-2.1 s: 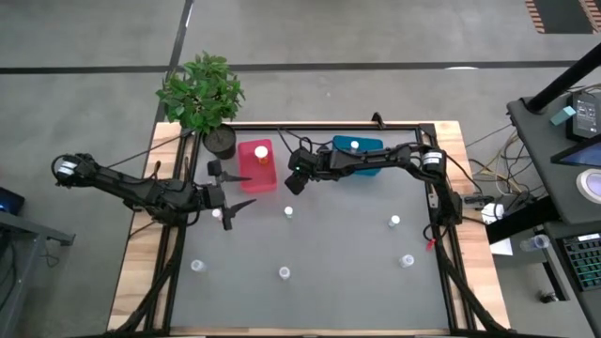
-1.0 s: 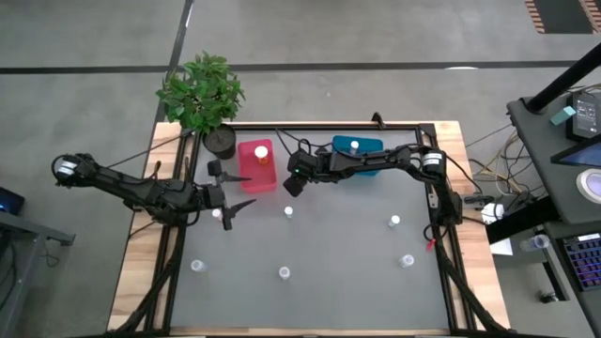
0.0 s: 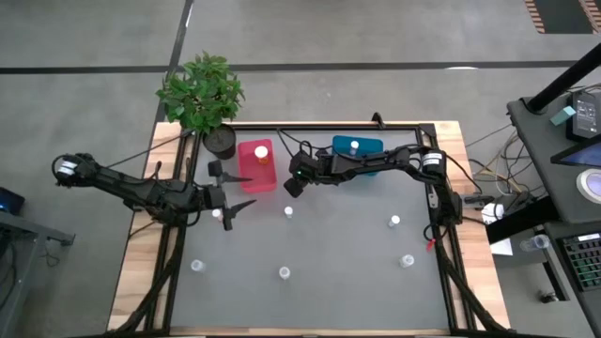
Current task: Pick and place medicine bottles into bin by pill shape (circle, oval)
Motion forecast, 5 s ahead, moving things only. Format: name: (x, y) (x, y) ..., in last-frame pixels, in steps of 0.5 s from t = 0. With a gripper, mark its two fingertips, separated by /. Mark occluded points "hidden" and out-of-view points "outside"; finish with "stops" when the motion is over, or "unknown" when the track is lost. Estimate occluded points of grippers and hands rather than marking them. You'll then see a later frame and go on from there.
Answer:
robot's left gripper: (253, 180)/(256, 199) (253, 180)/(256, 199) (253, 181)/(256, 199) (253, 181)/(257, 199) (255, 182)/(258, 200) (255, 181)/(258, 200) (255, 181)/(258, 200) (255, 181)/(258, 200) (255, 181)/(258, 200) (262, 188)/(264, 207) (287, 208)/(288, 223)
robot's right gripper: (296, 172)/(300, 169) (296, 171)/(299, 167) (310, 155)/(314, 151) (346, 140)/(350, 138) (340, 148)/(345, 146) (336, 149)/(341, 147) (336, 149)/(341, 147) (335, 151)/(343, 148) (336, 144)/(345, 140) (327, 164)/(333, 154) (335, 195)/(335, 183)

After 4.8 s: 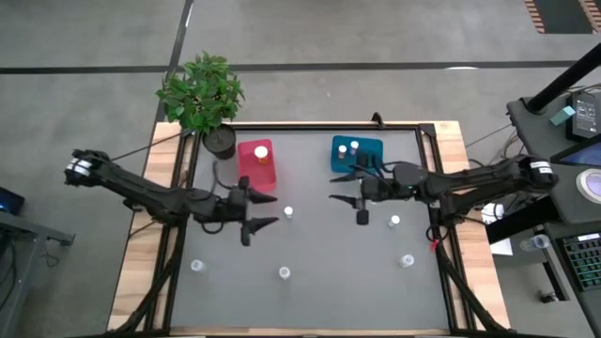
robot's left gripper: (278, 201)/(279, 218) (287, 226)/(291, 237) (282, 233)/(287, 243) (282, 232)/(287, 242) (282, 230)/(287, 240) (284, 229)/(289, 239) (279, 219)/(286, 229) (290, 214)/(293, 228) (294, 209)/(297, 224) (288, 205)/(289, 220) (285, 200)/(286, 218)
robot's right gripper: (330, 193)/(330, 181) (337, 197)/(337, 187) (337, 197)/(337, 187) (337, 197)/(337, 187) (336, 190)/(336, 184) (340, 189)/(340, 186) (343, 188)/(343, 185) (347, 186)/(348, 184) (347, 187)/(347, 184) (346, 187)/(346, 184) (330, 202)/(330, 199)

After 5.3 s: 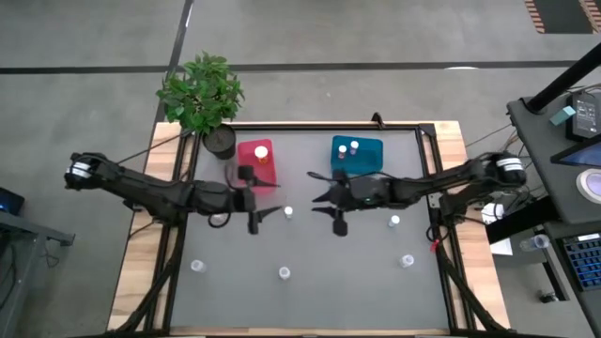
small bottle with pale pills: (288, 212) (288, 212) (288, 212) hidden hidden hidden (349, 155) (359, 152) (360, 153) hidden hidden
robot's left gripper: (280, 186)/(282, 205) (263, 180)/(265, 199) (261, 180)/(264, 199) (261, 180)/(264, 198) (261, 179)/(264, 198) (261, 179)/(264, 198) (261, 179)/(264, 197) (261, 178)/(264, 197) (264, 178)/(268, 196) (274, 183)/(277, 201) (274, 183)/(277, 201)
robot's right gripper: (312, 207)/(312, 201) (291, 214)/(292, 201) (286, 216)/(288, 204) (286, 217)/(287, 207) (286, 215)/(287, 209) (288, 212)/(288, 206) (324, 174)/(327, 169) (357, 150)/(362, 147) (359, 153)/(364, 151) stops

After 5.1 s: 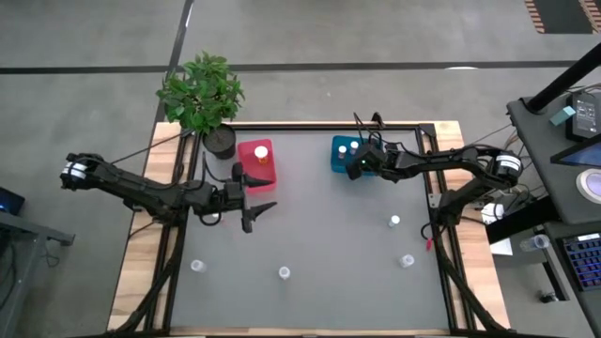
robot's left gripper: (274, 183)/(277, 201) (273, 183)/(277, 201) (273, 183)/(277, 201) (277, 194)/(279, 211) (241, 228)/(250, 237) (217, 222)/(229, 230) (215, 222)/(228, 230) (207, 215)/(220, 223) (209, 210)/(223, 217) (208, 209)/(222, 217) (211, 212)/(218, 215)
robot's right gripper: (359, 157)/(364, 154) (357, 156)/(365, 152) (355, 148)/(364, 143) (346, 176)/(350, 167) (342, 184)/(346, 173) (341, 176)/(344, 165) stops

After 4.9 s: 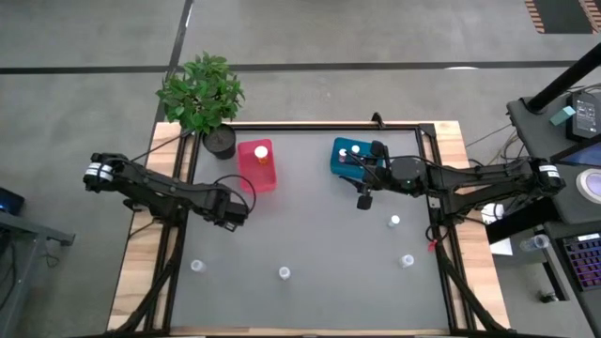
robot's left gripper: (210, 211)/(219, 216) (212, 212)/(217, 215) (262, 206)/(266, 211) (291, 208)/(292, 214) (290, 208)/(292, 213) (290, 208)/(292, 214) (291, 207)/(294, 216) (287, 210)/(289, 220) (291, 203)/(291, 213) (277, 190)/(278, 201) (262, 187)/(263, 198)
robot's right gripper: (341, 175)/(343, 164) (341, 175)/(343, 164) (341, 175)/(343, 164) (341, 175)/(343, 164) (341, 175)/(343, 165) (341, 175)/(343, 165) (341, 175)/(343, 165) (341, 177)/(344, 166) (338, 191)/(341, 182) (313, 200)/(315, 190) (299, 207)/(302, 195)

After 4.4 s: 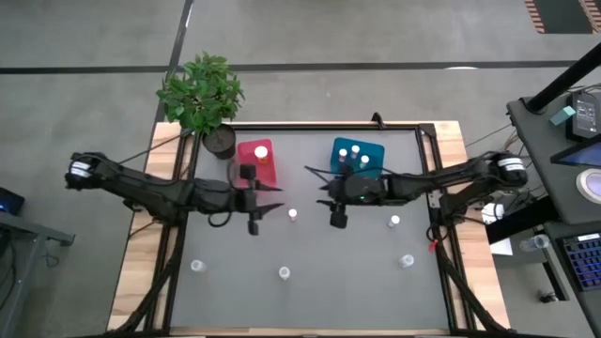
robot's left gripper: (282, 191)/(283, 203) (264, 188)/(265, 199) stops
robot's right gripper: (318, 199)/(320, 189) (302, 207)/(304, 194) (295, 210)/(297, 198) (293, 219)/(295, 207) (291, 220)/(292, 208) (291, 218)/(291, 210) (291, 217)/(291, 211) (292, 210)/(293, 203) (310, 185)/(312, 178) (335, 160)/(339, 156) (349, 155)/(354, 151)

